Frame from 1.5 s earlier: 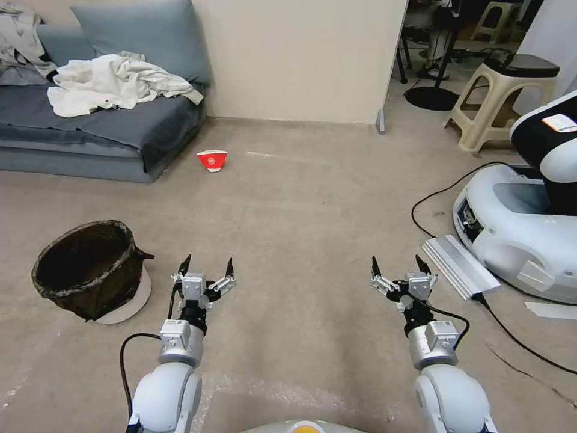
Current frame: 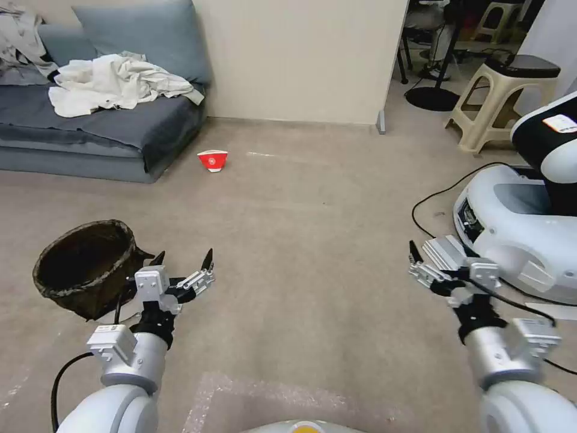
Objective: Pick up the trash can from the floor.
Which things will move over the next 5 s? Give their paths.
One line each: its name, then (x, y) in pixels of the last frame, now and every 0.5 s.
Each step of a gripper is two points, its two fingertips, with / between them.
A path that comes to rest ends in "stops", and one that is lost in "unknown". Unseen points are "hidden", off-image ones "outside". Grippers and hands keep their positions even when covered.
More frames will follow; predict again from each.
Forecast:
trash can with black liner: (92, 272) (110, 262) (131, 250) (177, 234) (219, 224) (247, 221) (249, 227) (251, 234) (252, 244) (247, 266) (245, 287)
robot's left gripper: (165, 252)/(212, 249) (162, 254)/(209, 251) (156, 256)/(204, 251) (153, 256)/(202, 251) (151, 256)/(200, 250) (148, 256)/(197, 250) (143, 255)/(193, 248) (142, 255)/(192, 248) (136, 253)/(187, 246) stops
robot's right gripper: (470, 241)/(416, 236) (463, 236)/(412, 232) (458, 233)/(408, 229) (457, 233)/(407, 230) (455, 232)/(405, 230) (454, 230)/(405, 228) (450, 229)/(402, 228) stops

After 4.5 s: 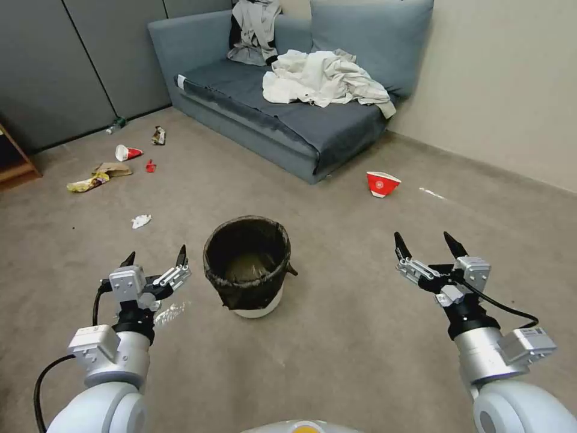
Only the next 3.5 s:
trash can with black liner: (247, 266) (245, 287) (245, 287) (246, 287) (246, 288) (246, 289) (242, 276) (238, 264)
robot's left gripper: (135, 253)/(185, 245) (139, 254)/(187, 246) (167, 269)/(205, 257) (187, 279)/(220, 267) (202, 284)/(222, 276) (209, 283)/(211, 282) (197, 271)/(199, 271) (192, 261)/(193, 260)
robot's right gripper: (447, 229)/(398, 230) (446, 229)/(397, 229) (448, 227)/(398, 229) (457, 230)/(405, 230) (464, 230)/(411, 230) (463, 231)/(411, 230) (462, 230)/(410, 229) (461, 226)/(409, 226)

